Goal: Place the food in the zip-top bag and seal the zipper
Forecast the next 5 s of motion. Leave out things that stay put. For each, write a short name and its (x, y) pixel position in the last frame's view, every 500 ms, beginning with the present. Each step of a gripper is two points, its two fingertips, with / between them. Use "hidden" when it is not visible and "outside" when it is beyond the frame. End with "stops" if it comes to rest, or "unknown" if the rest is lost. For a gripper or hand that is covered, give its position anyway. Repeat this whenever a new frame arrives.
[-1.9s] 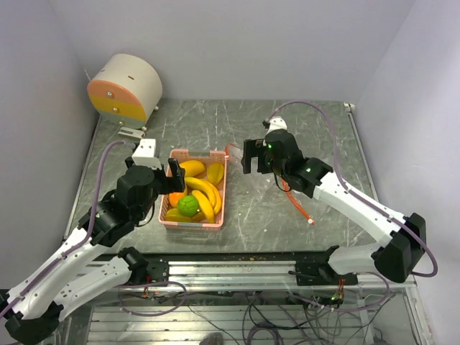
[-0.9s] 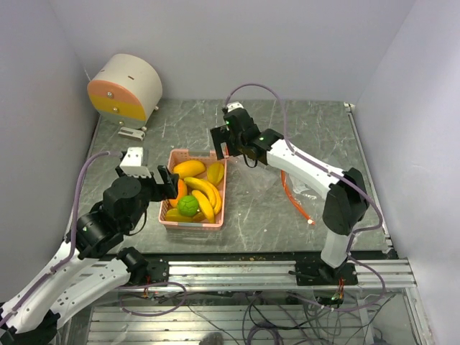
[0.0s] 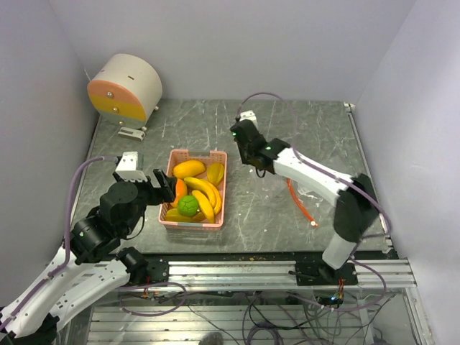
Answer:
clear zip-top bag with orange zipper: (267, 167) (252, 148) (230, 162) (229, 165) (229, 166) (230, 167) (225, 165) (215, 171) (209, 167) (194, 169) (183, 177)
robot's left gripper: (150, 178)/(175, 178) (168, 171)/(189, 171) (195, 164)/(207, 162) (202, 165)/(210, 161) (209, 169)/(217, 163) (217, 165)/(219, 163) (210, 156)/(210, 156) (200, 162)/(200, 162) (197, 161)/(197, 161) (168, 156)/(168, 156) (153, 159)/(153, 159)
robot's right gripper: (248, 153)/(250, 153) (247, 144)/(249, 142) (235, 161)/(236, 158) (235, 168)/(236, 165) (236, 172)/(237, 169) (235, 181)/(236, 178) (232, 181)/(243, 158) (208, 166)/(224, 149) (214, 155)/(219, 152) (215, 149)/(219, 147) (207, 165)/(227, 143)

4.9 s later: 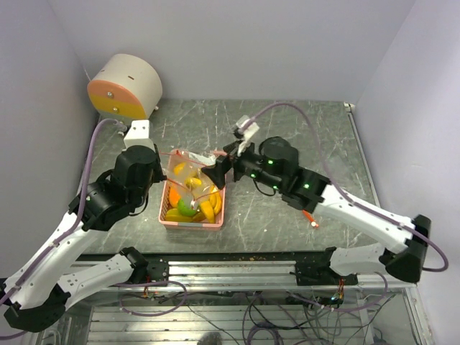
clear zip-top bag with orange zipper: (188, 178) (166, 173) (147, 176) (137, 184) (135, 187) (142, 187) (155, 183) (166, 183) (168, 181) (168, 181) (155, 187)
round green fruit: (188, 206) (188, 206) (188, 206) (188, 206) (188, 205) (186, 192) (175, 198) (167, 196) (163, 193) (159, 191) (152, 196)
robot's left gripper: (157, 159)/(157, 159) (141, 161)/(141, 161) (114, 166)/(114, 166) (109, 173)/(109, 173) (108, 176)/(108, 176) (114, 176)/(114, 176) (132, 171)/(132, 171) (142, 170)/(142, 170) (148, 175)/(148, 175) (154, 172)/(154, 172) (138, 176)/(138, 176)
robot's right gripper: (202, 168)/(223, 148) (210, 161)/(232, 143) (197, 181)/(218, 167) (181, 208)/(198, 192) (181, 207)/(191, 198) (183, 190)/(193, 181) (174, 202)/(176, 186) (164, 201)/(169, 187) (165, 173)/(176, 162) (164, 185)/(182, 163) (187, 173)/(208, 152)

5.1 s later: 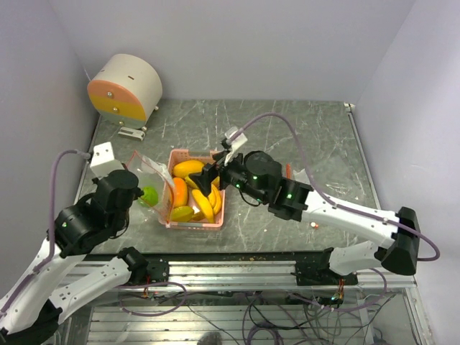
clear zip-top bag with orange zipper: (149, 188) (134, 191) (139, 192) (144, 191) (145, 192) (147, 192) (150, 193) (152, 194) (164, 195) (173, 194) (174, 188)
pink plastic basket: (195, 189) (195, 189) (197, 188) (219, 184) (231, 182) stops
round green fruit: (148, 196) (129, 201) (138, 201) (143, 201) (142, 201) (146, 201) (149, 203) (150, 205) (159, 205) (167, 205) (170, 199)
orange mango: (178, 193) (178, 193) (180, 191) (202, 183) (215, 178) (215, 178) (215, 178) (217, 176) (217, 169) (210, 173) (189, 195)
yellow starfruit: (180, 214) (180, 214) (183, 213) (201, 204) (211, 198) stops
bunch of yellow bananas: (204, 199) (204, 199) (210, 198) (228, 197) (238, 196) stops
yellow mango: (189, 169) (189, 169) (190, 167) (220, 162) (237, 160) stops
yellow starfruit: (215, 173) hidden hidden hidden hidden hidden hidden (256, 170) stops
robot's left gripper: (130, 176)/(130, 176) (113, 180)/(113, 180) (115, 180)/(115, 180) (120, 179)/(120, 179) (125, 179)/(125, 179) (127, 179)/(127, 179) (129, 180)/(129, 180) (134, 180)/(134, 180) (144, 182)/(144, 182) (163, 176)/(163, 176) (161, 174)/(161, 174)
robot's right gripper: (190, 174)/(212, 156) (194, 202)/(213, 187) (199, 191)/(219, 180) (228, 189)/(249, 180) (221, 172)/(245, 164) (207, 174)/(230, 170) (208, 185)/(228, 181) (213, 179)/(227, 177) (214, 170)/(229, 165) (209, 191)/(217, 178) (189, 219)/(194, 204)

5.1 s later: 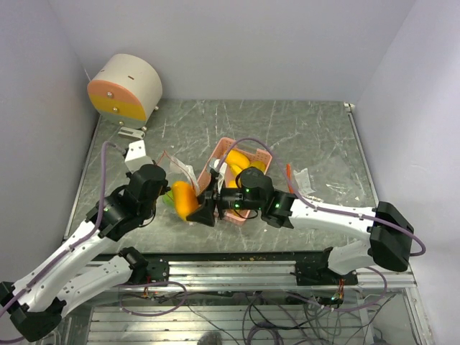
clear zip-top bag with orange zipper: (175, 187) (175, 190) (174, 192) (173, 194) (166, 194) (160, 196) (156, 197) (157, 198) (166, 198) (165, 198) (160, 198)
round green fruit: (170, 198) (170, 203) (168, 205) (164, 205) (156, 203) (150, 203) (145, 204) (147, 205) (153, 208) (153, 207) (148, 208)
orange mango: (185, 201) (177, 179) (176, 185) (178, 201) (170, 205) (164, 206) (159, 207) (161, 208) (168, 210) (169, 210) (164, 211)
yellow starfruit: (256, 170) (256, 170) hidden hidden hidden hidden hidden hidden (254, 182) (254, 182) hidden
robot's left gripper: (160, 174)/(160, 174) (158, 179)/(158, 179) (161, 181)/(161, 181) (162, 180)/(162, 180) (144, 179)/(144, 179) (138, 181)/(138, 181) (136, 182)/(136, 182) (136, 183)/(136, 183) (150, 183)/(150, 183) (147, 183)/(147, 183) (144, 184)/(144, 184)
robot's right gripper: (187, 216)/(192, 202) (177, 194)/(187, 183) (177, 201)/(187, 188) (182, 200)/(200, 178) (211, 181)/(231, 170) (206, 200)/(222, 187) (209, 196)/(214, 191) (214, 186)/(219, 182) (209, 188)/(224, 174) (211, 197)/(225, 186) (216, 192)/(231, 181)

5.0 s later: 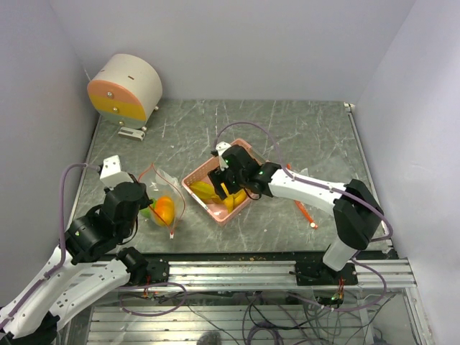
clear zip-top bag with orange zipper: (160, 198) (161, 199) (159, 201) (159, 201) (164, 198) (173, 193) (176, 191) (176, 192) (173, 196) (165, 198) (165, 199)
round green fruit: (148, 208) (151, 208) (147, 210) (147, 210) (152, 209) (162, 206) (163, 206) (162, 207) (157, 208) (148, 209) (147, 210)
orange mango: (164, 211) (166, 211) (162, 213) (162, 213) (166, 210) (173, 205) (178, 201) (176, 204) (168, 210) (162, 211) (161, 211)
yellow starfruit: (203, 190) (203, 190) (203, 189) (202, 179) (200, 178) (196, 185) (186, 181) (180, 187) (177, 198) (172, 201) (171, 201)
robot's left gripper: (144, 184)/(144, 184) (144, 185)/(144, 185) (141, 186)/(141, 186) (140, 187)/(140, 187) (145, 184)/(145, 184) (160, 177)/(160, 177) (162, 176)/(162, 176) (165, 181)/(165, 181) (155, 180)/(155, 180) (145, 184)/(145, 184) (144, 184)/(144, 184)
robot's right gripper: (216, 192)/(231, 181) (201, 196)/(212, 182) (198, 202)/(207, 188) (200, 195)/(206, 186) (202, 176)/(209, 166) (197, 196)/(201, 183) (179, 193)/(187, 184) (171, 190)/(189, 172) (218, 165)/(242, 157) (215, 185)/(237, 179) (219, 178)/(241, 170)

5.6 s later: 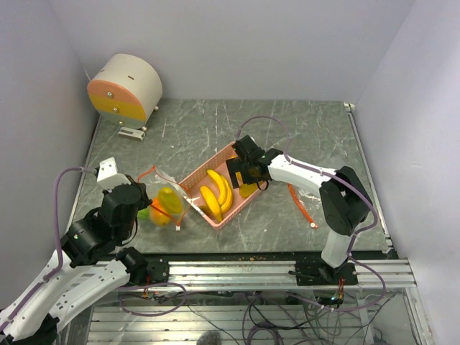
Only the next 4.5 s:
robot's right gripper: (236, 184)/(259, 178) (237, 192)/(259, 185) (242, 183)/(252, 180) (236, 174)/(257, 170) (234, 175)/(257, 170) (232, 170)/(254, 166) (235, 170)/(251, 166) (235, 163)/(251, 160) (234, 170)/(258, 165) (239, 183)/(263, 178)

